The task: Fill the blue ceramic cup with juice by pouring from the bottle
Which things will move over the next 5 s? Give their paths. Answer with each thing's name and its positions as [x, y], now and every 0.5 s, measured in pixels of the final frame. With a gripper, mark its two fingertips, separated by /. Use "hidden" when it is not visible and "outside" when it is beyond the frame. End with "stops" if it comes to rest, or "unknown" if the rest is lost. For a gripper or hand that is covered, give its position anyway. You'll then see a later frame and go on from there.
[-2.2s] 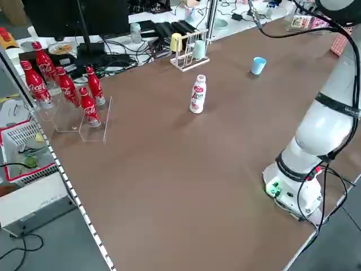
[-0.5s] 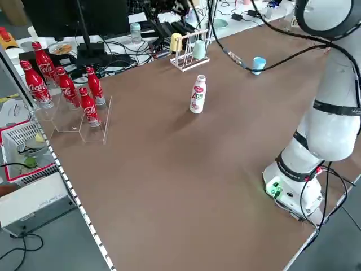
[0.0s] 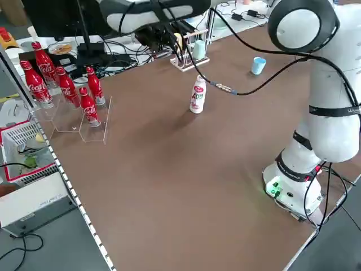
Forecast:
white juice bottle with pink label: [198, 95] [198, 95] [198, 95] [198, 95] [198, 95] [199, 95] [199, 95] [199, 94] [201, 91] [207, 80] [213, 69]
left gripper: [180, 44]/[165, 34] [176, 75]/[161, 63] [184, 86]/[169, 74] [191, 96]/[176, 84] [197, 100]/[182, 88] [202, 99]/[187, 88] [207, 97]/[192, 88] [207, 97]/[194, 89] [207, 94]/[196, 87] [213, 82]/[202, 76] [219, 71]/[208, 65]
right gripper: outside outside outside [267, 50]/[280, 57] [265, 52]/[277, 59] [261, 55]/[274, 63] [256, 59]/[270, 67] [255, 60]/[268, 69] [254, 61]/[267, 70] stops

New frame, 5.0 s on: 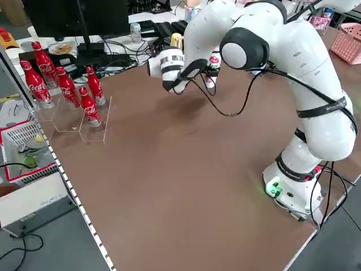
white juice bottle with pink label: [213, 69] [218, 65] [224, 60] [230, 57] [238, 56] [241, 57] [245, 58] [246, 60] stops
left gripper: [219, 71]/[208, 65] [224, 67]/[213, 61] [229, 63]/[219, 57] [235, 59]/[225, 53] [244, 58]/[234, 52] [247, 59]/[237, 53] [250, 60]/[241, 54] [252, 61]/[242, 55] stops

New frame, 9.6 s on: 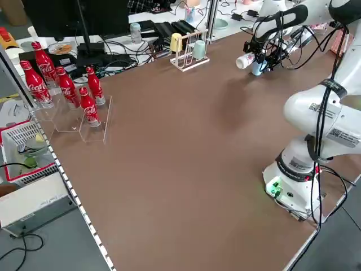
white juice bottle with pink label: [251, 58] [250, 58] [249, 59] [249, 59] [248, 58] [248, 58] [248, 58] [247, 59] [244, 58] [238, 55] [233, 52]
left gripper: [258, 60]/[249, 53] [257, 61]/[248, 53] [256, 61]/[248, 54] [255, 61]/[247, 54] [255, 61]/[247, 53] [255, 61]/[246, 53] [255, 60]/[246, 53] [253, 60]/[244, 54] [251, 59]/[241, 53] [245, 56]/[235, 50] [240, 54]/[230, 47]

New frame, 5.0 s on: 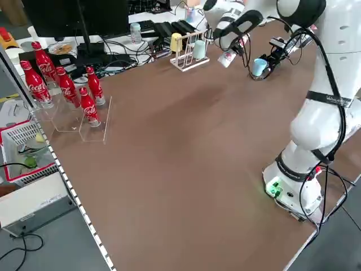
white juice bottle with pink label: [233, 52] [222, 64] [211, 75] [200, 87] [199, 90] [198, 93] [197, 94] stops
left gripper: [240, 54]/[230, 47] [228, 67]/[218, 60] [216, 80]/[206, 73] [205, 93]/[194, 86] [204, 98]/[193, 91] [203, 101]/[192, 94] [202, 102]/[192, 95] [202, 103]/[191, 96] [201, 103]/[189, 94] [201, 103]/[187, 92] [199, 99]/[184, 88]
right gripper: [255, 64]/[265, 70] [255, 64]/[265, 70] [255, 64]/[265, 70] [255, 64]/[265, 70] [254, 62]/[267, 71] [256, 58]/[270, 67] [261, 49]/[275, 58] [266, 42]/[279, 50] outside outside outside

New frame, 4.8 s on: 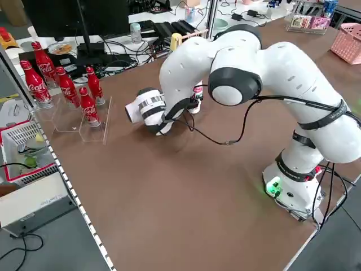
left gripper: [201, 103]/[186, 91] [197, 94]/[182, 83] [193, 86]/[178, 75] [189, 77]/[174, 66] [194, 49]/[178, 39] [201, 25]/[186, 16] [212, 11]/[196, 4] outside outside outside outside

